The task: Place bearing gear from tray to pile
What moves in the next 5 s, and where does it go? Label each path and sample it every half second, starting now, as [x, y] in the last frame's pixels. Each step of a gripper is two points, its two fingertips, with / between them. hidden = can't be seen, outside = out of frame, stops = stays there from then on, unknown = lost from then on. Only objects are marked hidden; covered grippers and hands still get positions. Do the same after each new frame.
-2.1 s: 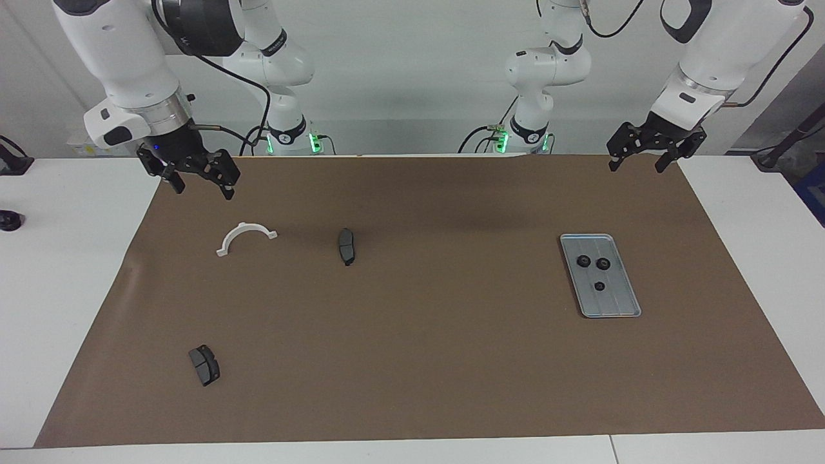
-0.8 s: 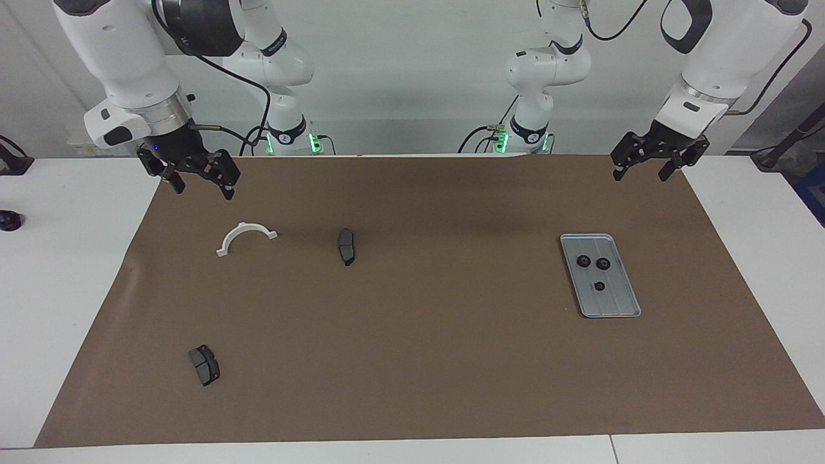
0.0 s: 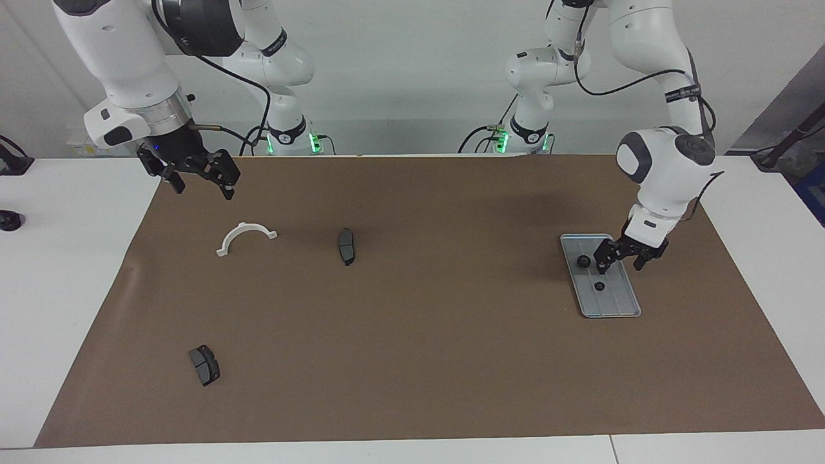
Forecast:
small black bearing gear: [599, 286] [599, 286] [599, 286] [602, 285] [543, 281] [450, 276] [421, 279] stops
robot's left gripper: [604, 271]/[638, 267] [594, 291]/[615, 288] [595, 292]/[610, 291] [600, 292]/[608, 291] [567, 277]/[575, 275] [435, 268]/[443, 266] [422, 284]/[436, 280] [508, 268]/[534, 248] [592, 272]/[606, 245] [591, 270]/[599, 251] [584, 268]/[590, 253]
robot's right gripper: [182, 190]/[227, 195] [182, 190]/[227, 195] [182, 190]/[227, 195] [182, 190]/[227, 195] [182, 190]/[227, 195] [185, 190]/[231, 195] [186, 189]/[232, 195] [206, 200]/[252, 203] [310, 247]/[353, 247] [387, 273]/[425, 269] [407, 291]/[443, 288]

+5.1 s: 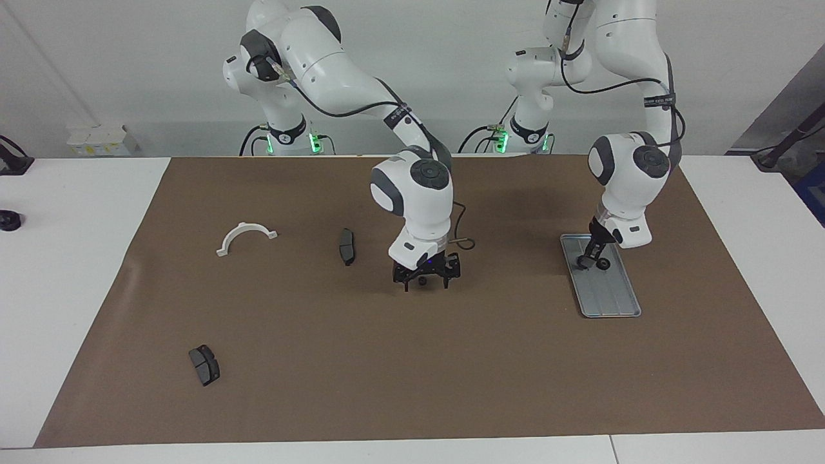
small black bearing gear: [421, 281] [421, 281] [422, 281] [424, 281] [411, 292] [318, 316] [242, 322] [237, 314] stops
large black bearing gear: [583, 260] [583, 260] [587, 255] [570, 247] [564, 241] [483, 254] [418, 278] stops
robot's left gripper: [584, 268]/[590, 254] [583, 268]/[586, 259] [587, 258]/[593, 249] [568, 251]/[576, 243] [565, 245]/[573, 238] [483, 257]/[493, 252] [415, 284]/[424, 279] [425, 290]/[447, 275] [553, 282]/[566, 256] [613, 283]/[628, 262] [604, 278]/[618, 263]
robot's right gripper: [407, 290]/[443, 287] [404, 289]/[435, 287] [415, 286]/[433, 285] [421, 283]/[429, 283] [407, 293]/[416, 293] [315, 317]/[325, 317] [238, 323]/[248, 323] [222, 314]/[237, 314] [226, 309]/[266, 309] [346, 295]/[385, 294] [399, 281]/[434, 279]

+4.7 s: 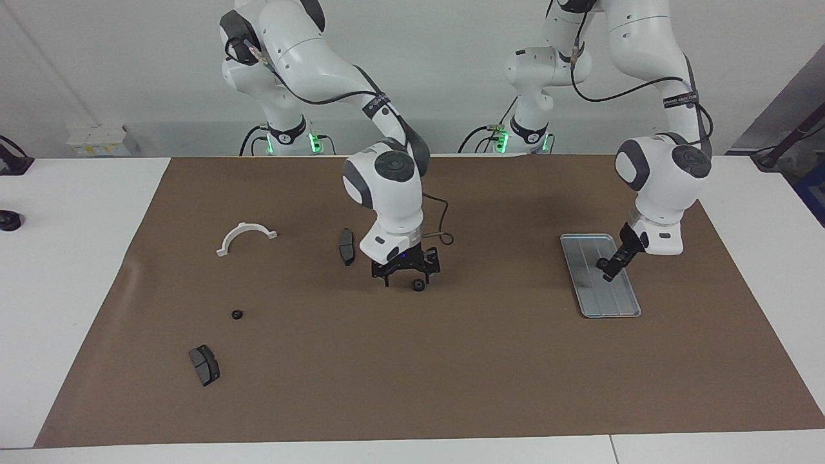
large black bearing gear: [419, 285] [419, 285] [419, 285] [401, 300] [317, 335] [270, 344] [255, 348] stops
large black bearing gear: [602, 263] [602, 263] [602, 263] [610, 262] [536, 263] [446, 274] [422, 286] stops
robot's left gripper: [609, 280]/[626, 261] [599, 276]/[611, 263] [601, 274]/[609, 266] [611, 270]/[619, 263] [539, 268]/[549, 261] [435, 281]/[445, 277] [415, 292]/[435, 282] [487, 268]/[519, 257] [574, 233]/[611, 232] [631, 209]/[670, 211] [626, 183]/[671, 188]
robot's right gripper: [387, 285]/[424, 282] [405, 282]/[437, 280] [414, 284]/[426, 283] [397, 296]/[410, 296] [311, 332]/[325, 331] [259, 342]/[273, 340] [238, 344]/[271, 337] [307, 329]/[346, 322] [389, 295]/[424, 290] [411, 288]/[440, 282] [416, 289]/[432, 286]

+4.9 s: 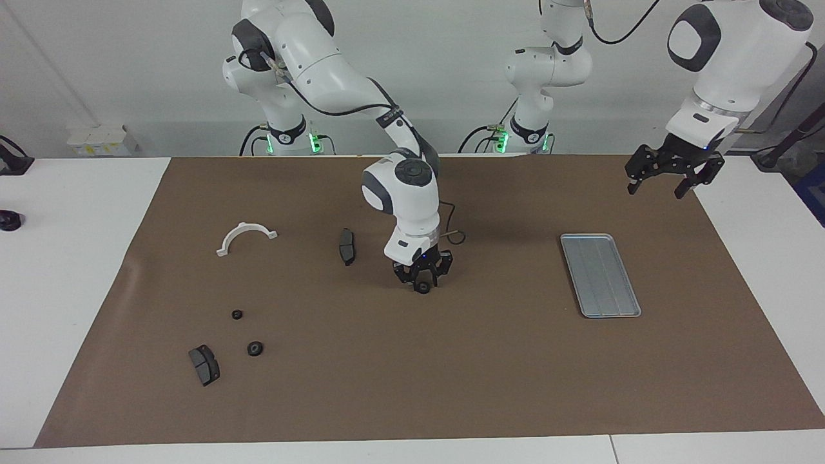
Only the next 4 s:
large black bearing gear: [423, 287] [422, 288] [395, 305] [325, 312] [272, 317] stops
robot's left gripper: [633, 190]/[677, 194] [601, 177]/[646, 182] [605, 178]/[650, 182] [606, 178]/[651, 181] [612, 178]/[656, 181] [655, 180]/[696, 177] [653, 180]/[694, 177] [655, 179]/[696, 175] [640, 178]/[683, 177]
robot's right gripper: [415, 289]/[434, 285] [417, 290]/[430, 288] [389, 306]/[403, 304] [300, 323]/[314, 322] [261, 314]/[277, 314] [229, 277]/[271, 279] [198, 201]/[246, 203] [216, 182]/[265, 183] [220, 188]/[268, 187]

